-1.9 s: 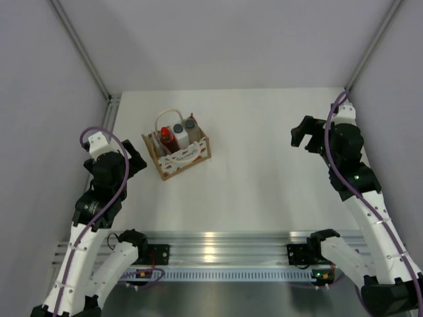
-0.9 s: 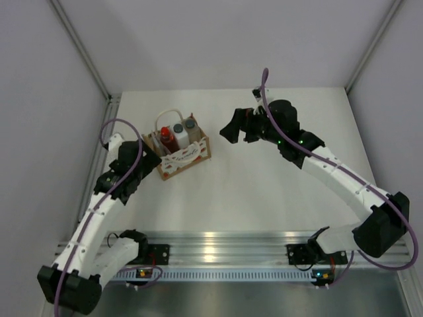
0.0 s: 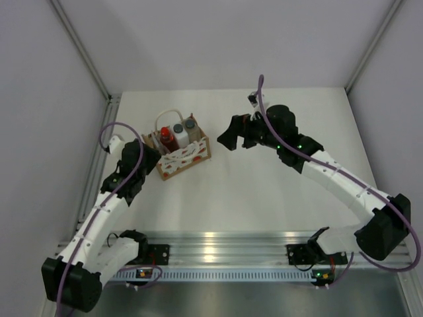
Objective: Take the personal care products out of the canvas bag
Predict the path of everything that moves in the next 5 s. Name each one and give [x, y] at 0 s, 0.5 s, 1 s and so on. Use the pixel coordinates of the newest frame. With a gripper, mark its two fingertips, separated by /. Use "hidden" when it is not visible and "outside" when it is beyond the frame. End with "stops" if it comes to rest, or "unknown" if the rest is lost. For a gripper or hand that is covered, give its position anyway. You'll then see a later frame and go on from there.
left gripper: [151, 146]/[161, 156] [154, 154]/[160, 162] [156, 160]/[159, 164] stops
right gripper: [227, 147]/[246, 147] [195, 141]/[214, 139] [165, 143]/[180, 145] [157, 144]/[172, 147] [151, 145]/[166, 151] [151, 146]/[165, 152] [152, 146]/[164, 151] [154, 145]/[162, 147] [155, 142]/[161, 143] [156, 140]/[162, 140] [156, 136]/[162, 137]

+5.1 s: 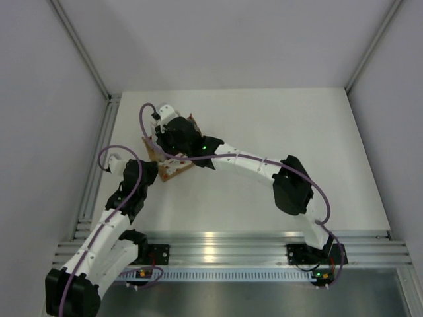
white squeeze tube: [159, 141] [169, 130] [191, 113] [242, 120] [248, 138] stops
right gripper: [156, 135]/[162, 136] [167, 125]/[173, 126] [192, 110]/[198, 111] [242, 116]/[248, 117] [243, 138]/[256, 139] [226, 144]/[247, 143] [193, 142]/[212, 139] [166, 141]/[184, 138] [157, 143]/[174, 139] [154, 145]/[172, 141] [153, 146]/[170, 141]

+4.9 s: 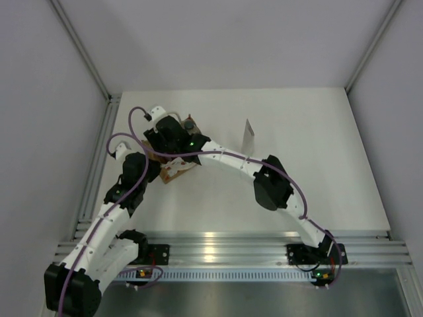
red bottle: [170, 146] [170, 146] hidden hidden [167, 147] [169, 147] [170, 146] [174, 143] [182, 138] [219, 115] [274, 124]
right gripper: [153, 146]/[171, 141] [152, 147]/[170, 141] [154, 149]/[171, 143] [156, 150]/[171, 143] [159, 150]/[172, 143] [161, 149]/[173, 142] [162, 148]/[174, 141] [164, 143]/[178, 136] [170, 136]/[185, 130] [210, 111]/[227, 110] [267, 119]/[282, 120]

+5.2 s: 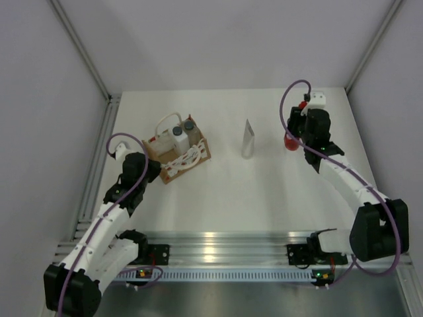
red bottle: [295, 127] [285, 136] [282, 139] stops
right gripper: [290, 122]/[305, 124] [280, 132]/[294, 135] [276, 135]/[291, 138] [263, 133]/[283, 134] [212, 129]/[231, 127] [178, 138]/[196, 134] [169, 141]/[186, 136] [168, 142]/[186, 136] [169, 142]/[185, 136] stops

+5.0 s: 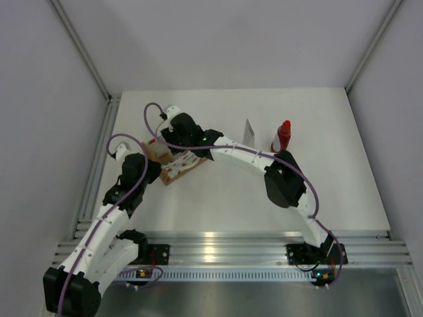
white bottle with dark cap: [176, 144] [176, 142] [183, 134] [209, 123] [235, 145] [240, 165] stops
right gripper: [168, 143]/[182, 137] [167, 140]/[182, 134] [174, 131]/[189, 126] [202, 119]/[217, 115] [228, 141]/[243, 138] [232, 163]/[250, 160] [230, 163]/[251, 158] [217, 146]/[237, 141] [193, 139]/[210, 133] [184, 139]/[202, 133] [183, 140]/[201, 134]

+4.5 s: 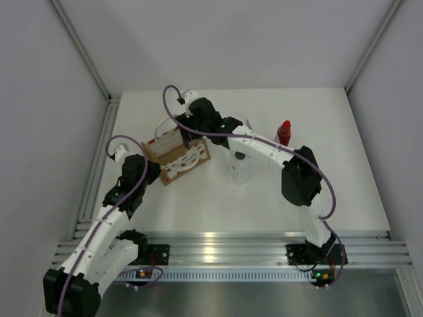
clear bottle with dark cap: [192, 137] [192, 137] [192, 137] [192, 137] [191, 137] [189, 138] [190, 136] [190, 134] [191, 129] [192, 126] [202, 119]
right gripper: [184, 139]/[202, 133] [184, 140]/[201, 134] [183, 141]/[200, 135] [182, 141]/[198, 134] [182, 139]/[196, 133] [181, 138]/[194, 132] [181, 135]/[195, 129] [182, 132]/[196, 126] [183, 126]/[197, 121] [184, 121]/[198, 116] [194, 112]/[209, 107]

